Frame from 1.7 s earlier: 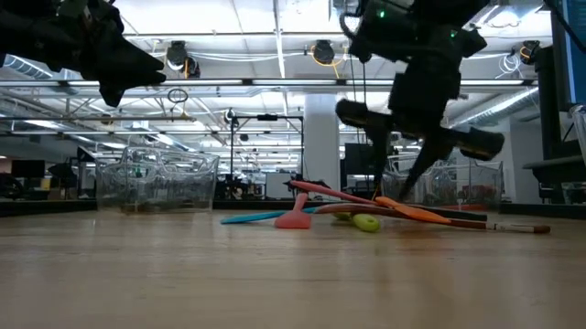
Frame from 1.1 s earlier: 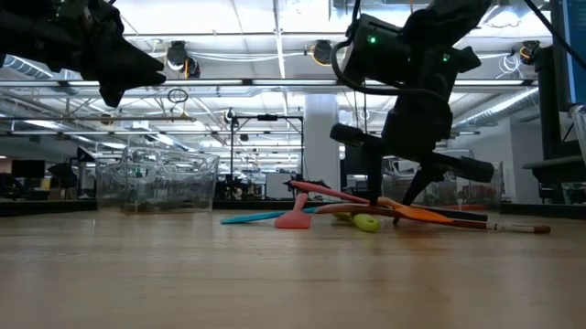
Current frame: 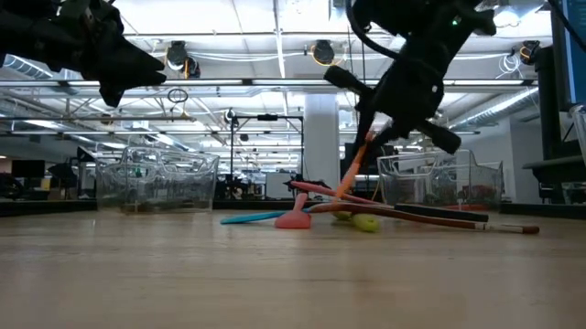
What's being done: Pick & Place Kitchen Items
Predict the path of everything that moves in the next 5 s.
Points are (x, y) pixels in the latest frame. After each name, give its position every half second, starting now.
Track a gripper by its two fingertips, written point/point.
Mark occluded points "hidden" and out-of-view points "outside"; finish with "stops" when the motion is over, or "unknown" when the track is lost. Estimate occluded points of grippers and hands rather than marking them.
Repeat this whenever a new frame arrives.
orange silicone spatula: (353, 167) (305, 93) (288, 34) (304, 10) (320, 5) hidden hidden hidden (312, 15) (298, 50) (326, 86)
robot's left gripper: (168, 80)/(166, 69) (170, 73)/(168, 61) stops
robot's right gripper: (357, 158)/(355, 156) (321, 102)/(320, 101) (303, 57)/(303, 56) (281, 13)/(281, 14) outside outside outside outside outside (305, 80)/(305, 78) (349, 104)/(348, 102)

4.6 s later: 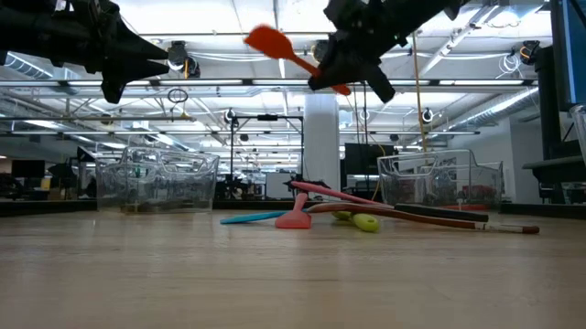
orange silicone spatula: (294, 58) (334, 93) (371, 97) (450, 63) hidden hidden hidden hidden hidden hidden hidden
robot's left gripper: (171, 71)/(170, 58) (171, 71)/(170, 58) (171, 71)/(170, 58) (171, 71)/(170, 58) (171, 71)/(170, 58) (171, 71)/(170, 58) (171, 71)/(170, 58) (171, 71)/(170, 58) (171, 71)/(170, 58) (172, 70)/(170, 58) (173, 58)/(172, 46)
robot's right gripper: (313, 85)/(313, 83) (355, 107)/(355, 106) (390, 115)/(390, 114) (470, 85)/(469, 86) outside outside outside outside outside outside outside

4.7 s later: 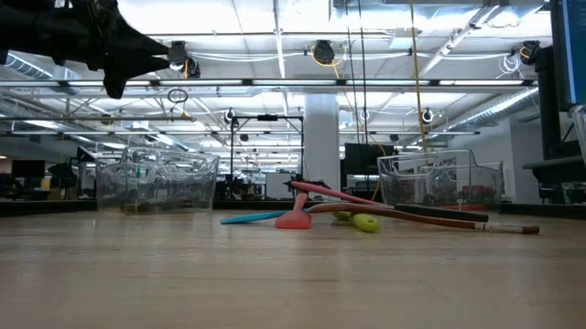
robot's left gripper: (172, 66)/(171, 54) (173, 58)/(172, 46) (173, 59)/(172, 46) (173, 59)/(172, 46) (173, 51)/(171, 38) (173, 49)/(169, 36) (173, 35)/(170, 21) (183, 38)/(180, 24) (204, 38)/(203, 26) (247, 48)/(249, 39) (287, 58)/(290, 51)
robot's right gripper: outside outside outside outside outside outside outside outside outside (457, 5)/(457, 5) (462, 45)/(462, 45)

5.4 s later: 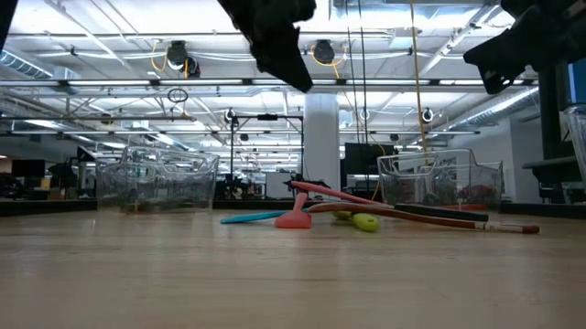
red silicone spatula: (296, 212) (296, 212) (296, 212) (296, 212) (296, 212) (294, 211) (290, 210) (286, 208) stops
robot's left gripper: (307, 90)/(309, 86) (305, 132)/(299, 137) (311, 161)/(298, 168) (311, 164)/(297, 170) (307, 182)/(293, 188) (311, 189)/(296, 194) (310, 199)/(295, 204) (314, 195)/(299, 201) (317, 179)/(307, 186) (296, 135)/(291, 140) (287, 126)/(281, 123)

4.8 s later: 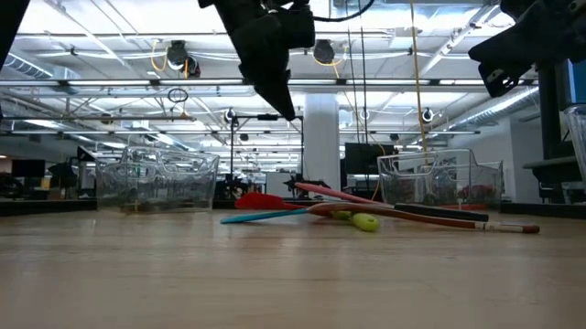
robot's left gripper: (292, 119)/(291, 115) (291, 128)/(277, 131) (288, 155)/(278, 160) (288, 151)/(290, 144) (288, 172)/(296, 167) (283, 183)/(292, 182) (275, 198)/(284, 199) (269, 209)/(277, 213) (269, 209)/(277, 213) (280, 198)/(289, 199) (284, 181)/(296, 178)

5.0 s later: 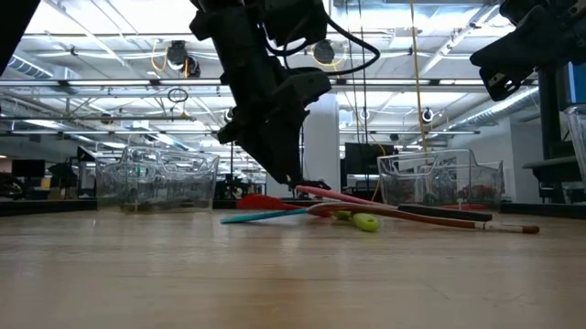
robot's left gripper: (284, 181)/(296, 178) (284, 194)/(295, 192) (282, 213)/(293, 213) (285, 213)/(289, 213) (285, 181)/(298, 178) (281, 206)/(298, 205) (282, 220)/(292, 219) (280, 212)/(287, 211) stops
robot's right gripper: (474, 61)/(474, 61) (474, 61)/(474, 61) (475, 64)/(475, 64) (475, 64)/(475, 64) (476, 66)/(476, 66) (477, 71)/(477, 71) stops

